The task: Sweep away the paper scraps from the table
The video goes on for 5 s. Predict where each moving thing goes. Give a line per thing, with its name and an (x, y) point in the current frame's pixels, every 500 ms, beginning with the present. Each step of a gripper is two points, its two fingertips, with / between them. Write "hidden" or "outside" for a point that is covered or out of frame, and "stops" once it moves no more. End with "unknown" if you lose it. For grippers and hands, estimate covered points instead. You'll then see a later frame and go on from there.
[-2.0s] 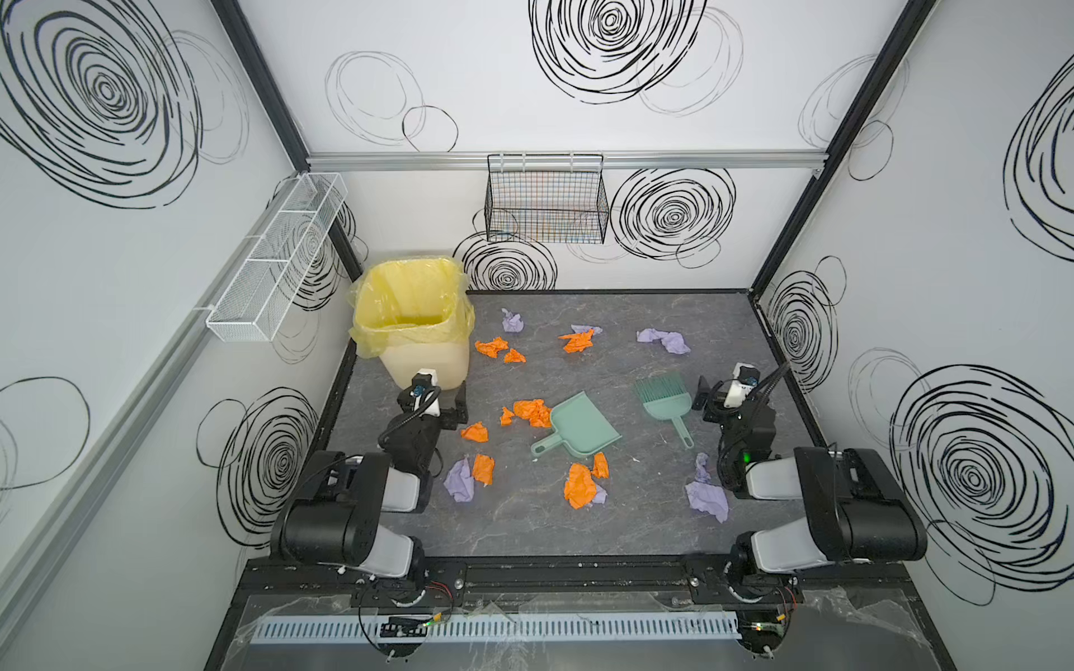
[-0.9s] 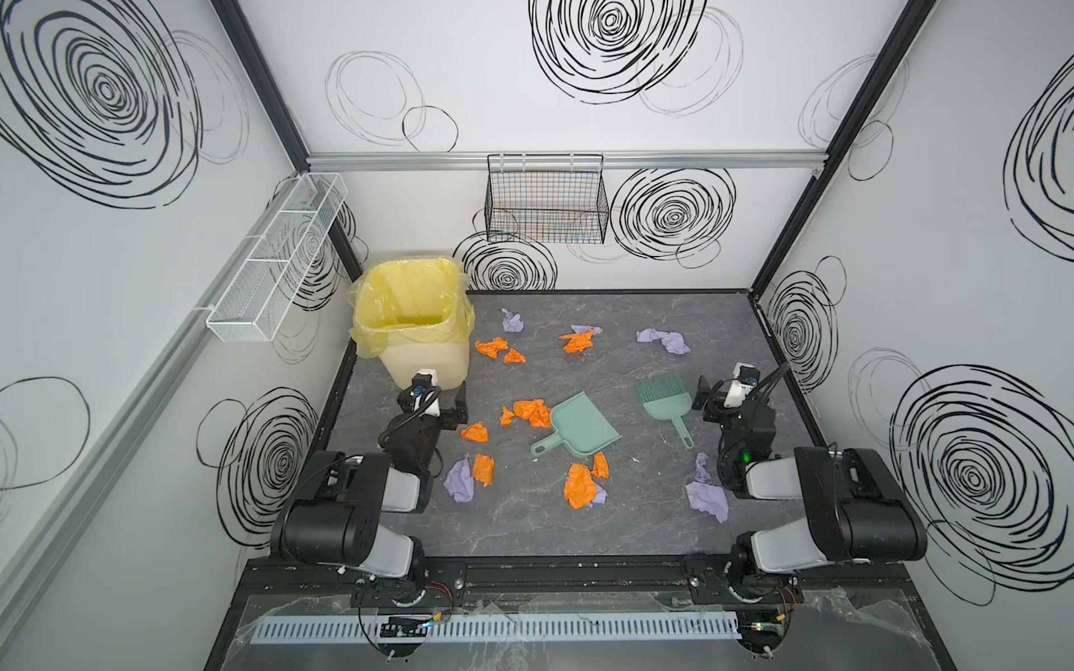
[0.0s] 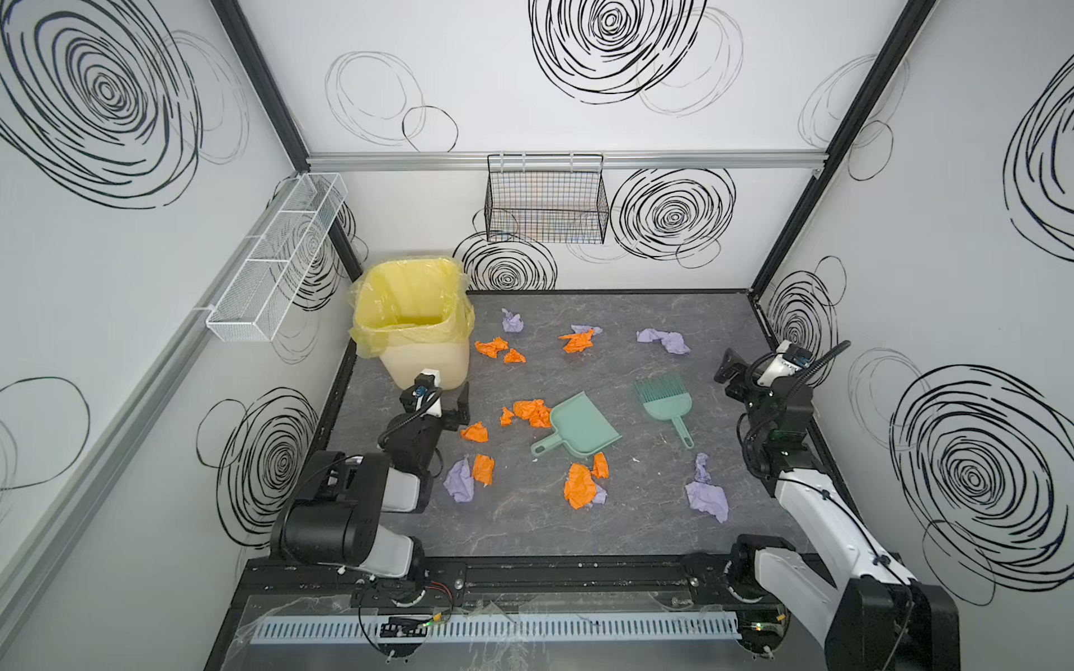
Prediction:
green hand brush: (666, 403) (666, 403) (666, 403) (666, 403) (667, 401) (660, 401) (658, 402) (639, 379) (613, 371) (593, 371) (584, 372)
robot's left gripper: (427, 377)/(466, 383) (427, 376)/(466, 383) (428, 376)/(467, 383) (427, 376)/(466, 383) (433, 376)/(471, 386) (435, 377)/(473, 388) (418, 336)/(461, 352) (508, 362)/(530, 392) (557, 387)/(571, 410) (571, 386)/(583, 403) (574, 385)/(582, 395)
robot's right gripper: (727, 350)/(767, 368) (674, 403)/(713, 411) (668, 424)/(705, 431) (670, 431)/(693, 434) (667, 430)/(676, 431) (661, 430)/(669, 430) (659, 433)/(667, 433) (645, 416)/(654, 415) (618, 415)/(626, 412) (597, 415)/(605, 412) (588, 419)/(596, 416)

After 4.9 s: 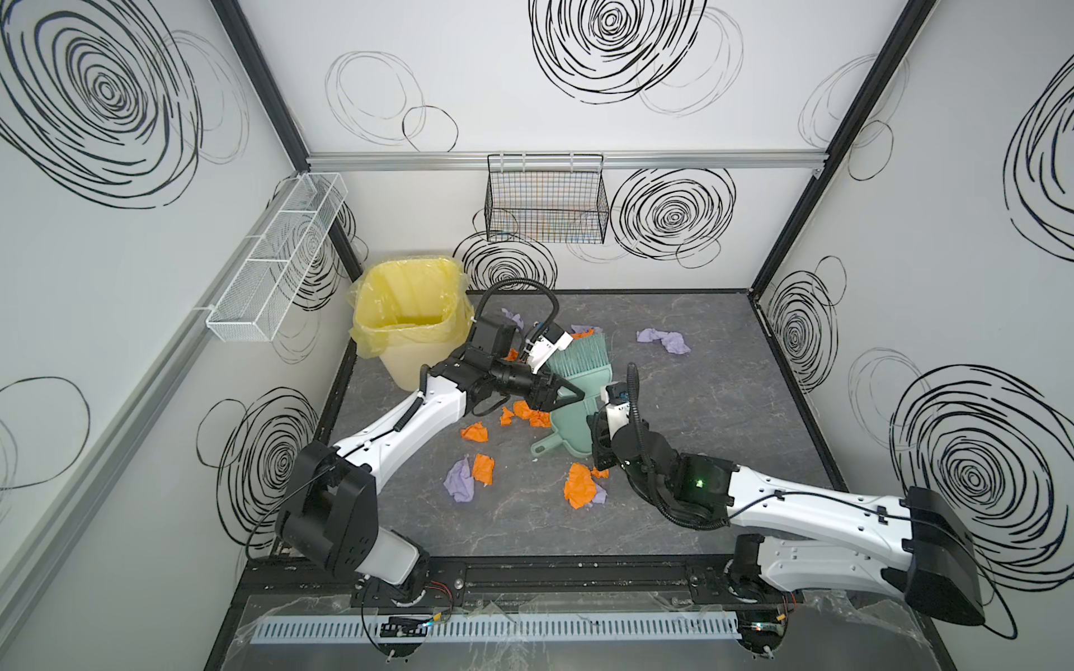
green hand brush: (584, 371) (583, 378) (569, 359) (551, 328) (544, 318) (544, 319) (545, 320) (547, 322) (590, 331) (640, 354) (650, 374)
robot's left gripper: (574, 384)/(583, 396) (578, 390)/(579, 392) (562, 366)/(563, 367) (551, 340)/(552, 341) (550, 339)/(551, 340) (551, 342)/(551, 343) (550, 340)/(551, 342) (551, 340)/(555, 345) (539, 357)/(556, 377) (522, 391)/(539, 428) (541, 430)/(556, 464)
robot's right gripper: (589, 419)/(597, 416) (584, 420)/(592, 417) (599, 423)/(620, 414) (608, 400)/(618, 391) (591, 373)/(596, 366) (572, 359)/(575, 354) (566, 353)/(569, 350) (569, 354)/(570, 353) (611, 363)/(612, 362) (662, 387)/(664, 388) (665, 403)/(666, 404)

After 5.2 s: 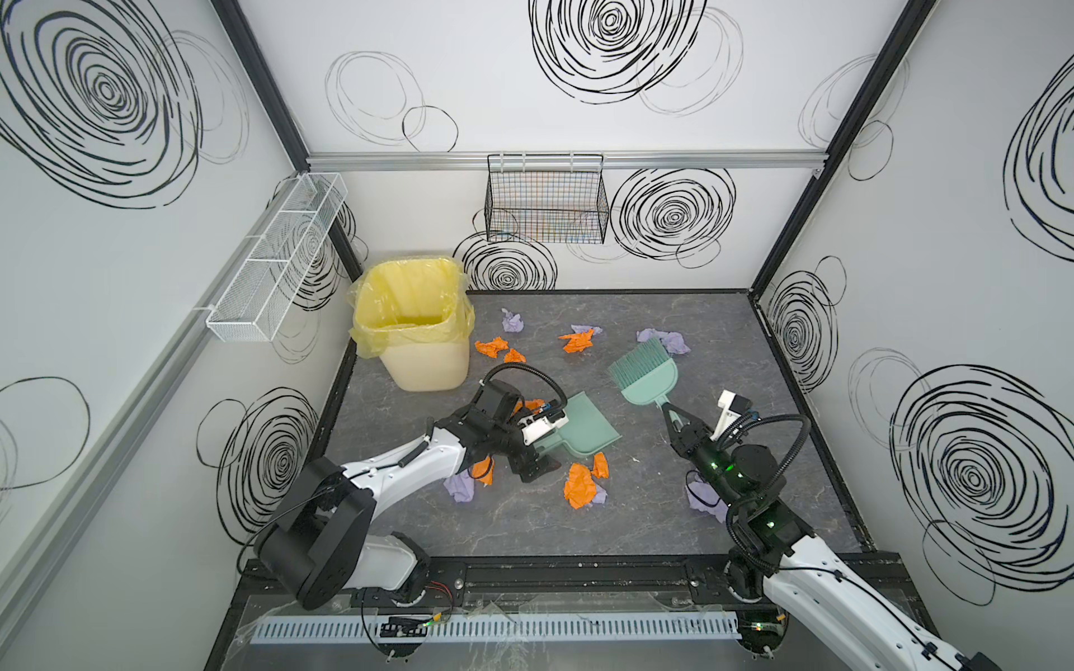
robot's left gripper: (543, 429)/(558, 464) (544, 422)/(559, 454) (542, 422)/(556, 452) (526, 431)/(541, 459) (536, 423)/(549, 453) (541, 428)/(550, 450) (547, 429)/(553, 443) (567, 422)/(574, 440) (550, 411)/(561, 434) (546, 425)/(557, 447) (548, 429)/(555, 443)

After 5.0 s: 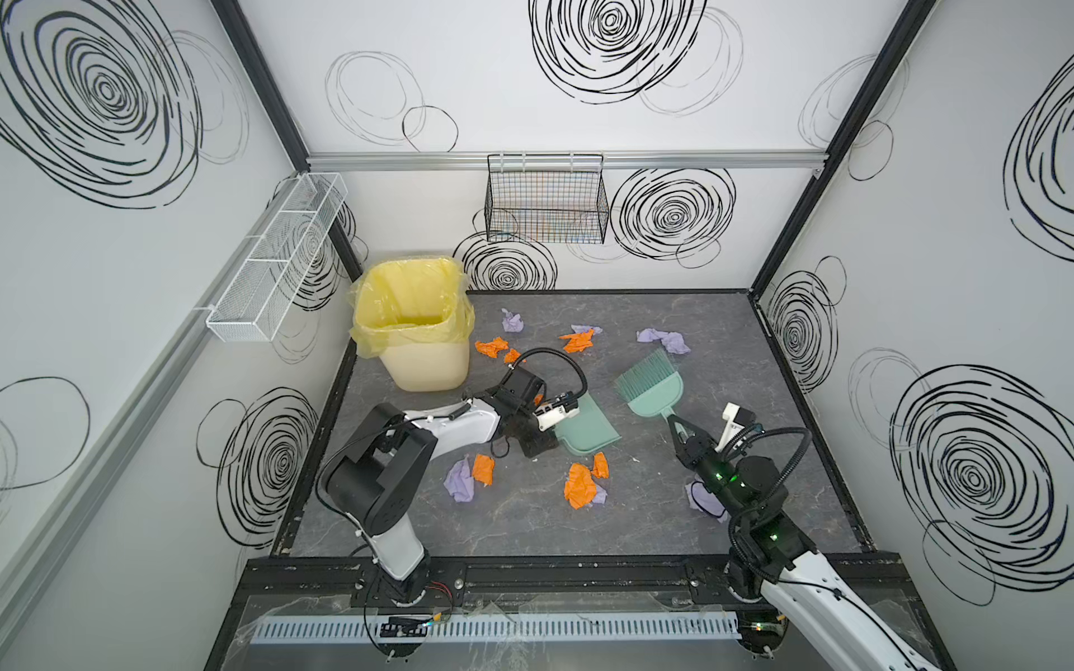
green hand brush: (653, 391) (655, 391) (656, 389) (607, 361) (543, 325) (520, 337) (544, 366) (584, 394) (560, 402) (494, 445) (488, 457)
green dustpan: (579, 426) (578, 422) (553, 388) (500, 370) (491, 369) (488, 372) stops
orange paper scrap: (492, 347) (492, 347) (492, 347) hidden hidden hidden (539, 398) (577, 414) (594, 421) hidden hidden
orange paper scrap: (513, 356) (513, 356) (513, 356) hidden hidden hidden (557, 391) (601, 406) (604, 404) hidden (606, 403)
purple paper scrap: (512, 320) (512, 320) (512, 320) (512, 320) (515, 322) (520, 325) (554, 341) (591, 360) (601, 366) stops
robot's left gripper: (548, 429)/(555, 443) (550, 431)/(554, 440) (517, 397)/(523, 406) (467, 394)/(475, 402) (459, 391)/(467, 399) (454, 399)/(462, 407) stops
robot's right gripper: (670, 418)/(671, 419) (670, 418)/(672, 419) (677, 418)/(679, 420) (627, 375)/(628, 377) (534, 312)/(535, 313) (519, 331)/(520, 334) (551, 364)/(553, 366) (612, 400)/(613, 402) (586, 413)/(588, 414) (514, 440)/(516, 441) (507, 461)/(510, 462)

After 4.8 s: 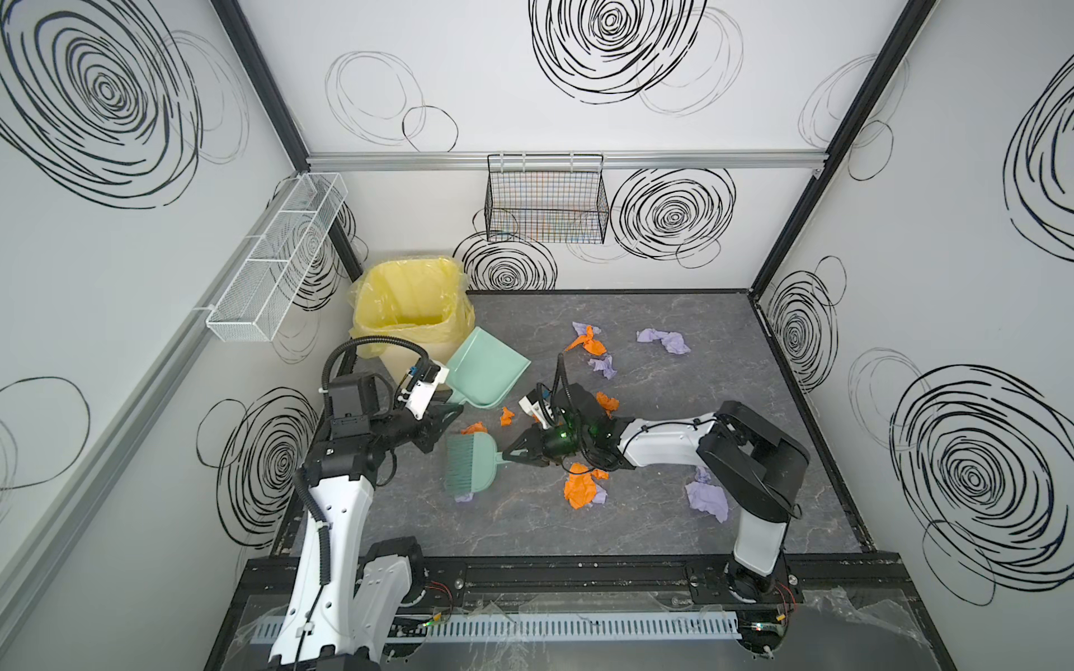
green hand brush: (478, 461) (507, 448) (572, 411) (571, 388) (513, 377) (529, 401) (580, 407) (587, 328) (592, 314) (613, 342) (636, 372)
orange paper scrap: hidden hidden (609, 426) (626, 423) (626, 423) (628, 423) (662, 432) stops
orange paper scrap: (606, 403) hidden hidden (609, 399) (609, 399) hidden hidden (629, 409) (629, 409) (631, 419) (633, 429)
purple paper scrap: (601, 366) (601, 366) (601, 366) (601, 366) hidden hidden (601, 366) (601, 366) (601, 366) (613, 385) (626, 408)
orange paper scrap: (587, 342) (587, 342) (587, 342) (587, 342) hidden (587, 342) (587, 342) (587, 342) (587, 342) (610, 368) (636, 396)
large orange paper scrap: hidden (545, 416) (591, 421) (596, 416) (596, 416) (598, 419) (630, 431) (636, 433) (636, 433) (638, 442) (639, 453)
small orange paper scrap: (505, 416) (508, 414) (552, 382) hidden hidden hidden (572, 384) stops
orange paper scrap: (475, 433) (490, 416) (519, 396) (519, 396) (519, 396) hidden hidden (587, 411) stops
purple paper scrap: (461, 481) (483, 458) (550, 418) (571, 411) (571, 411) (573, 412) (606, 426) (611, 426) (611, 426) (610, 434) (609, 443)
orange paper scrap: hidden hidden (571, 382) hidden hidden (576, 379) (585, 376) (586, 377) (586, 377) (590, 382) (594, 388)
robot's right gripper: (504, 456)/(506, 457) (533, 440)/(535, 441) (593, 410)/(595, 411) (594, 390)/(596, 391) (535, 377)/(537, 379) (553, 399)/(555, 401) (603, 411)/(605, 413) (609, 337)/(610, 339) (602, 314)/(603, 316) (621, 350)/(622, 352) (653, 379)/(655, 382)

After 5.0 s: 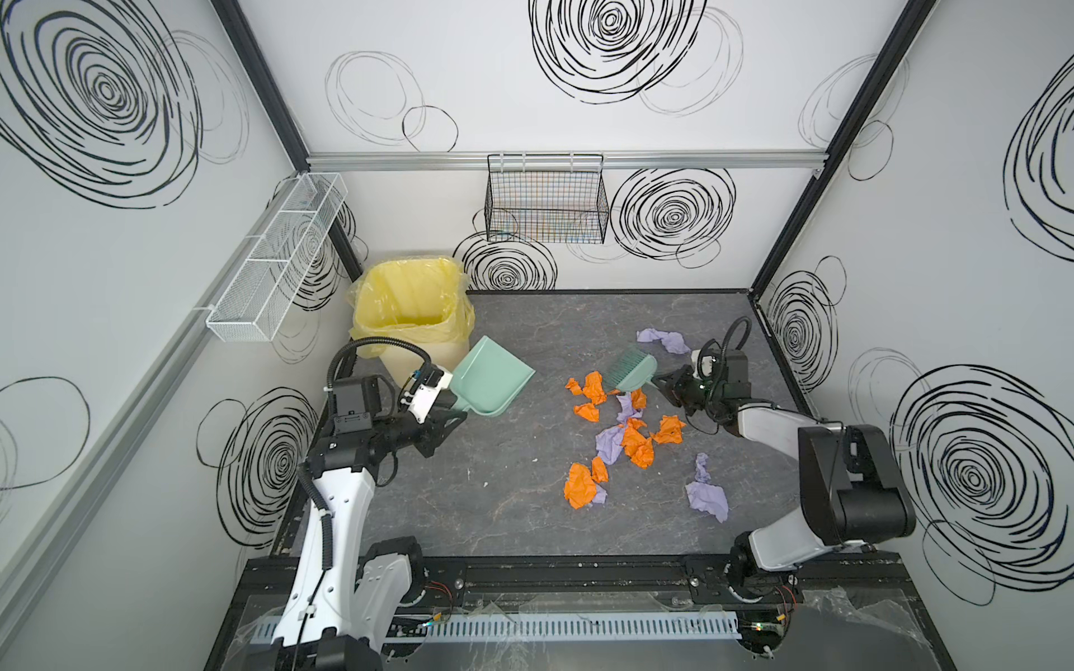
green hand brush: (636, 372) (661, 338) (680, 315) (678, 348) (678, 368) (742, 372) (790, 426) (767, 468) (751, 478) (728, 481) (692, 477)
green dustpan: (487, 379) (489, 379) (490, 379) (490, 381) (490, 381) (491, 381) (494, 383) (499, 386) stops
purple paper scrap: (675, 342) (675, 342) (675, 342) hidden hidden (675, 367) stops
large purple paper scrap: (708, 500) (708, 500) (708, 500) (708, 500) (708, 500) (708, 500) (708, 500) (708, 500) (704, 502) (694, 505) (667, 503)
small purple paper scrap: (701, 468) (701, 468) (701, 468) (701, 468) (701, 468) (701, 468) (701, 468) (701, 468) (701, 468) (698, 467) (678, 464)
robot's right gripper: (653, 379)/(655, 382) (682, 331)/(683, 333) (690, 325)/(691, 328) (693, 360)/(693, 363) (694, 385)/(694, 388) (758, 357)/(761, 360) (800, 430)/(805, 433) (767, 472)/(772, 474) (754, 472)/(759, 474) (729, 475)/(734, 476) (694, 468)/(699, 470)

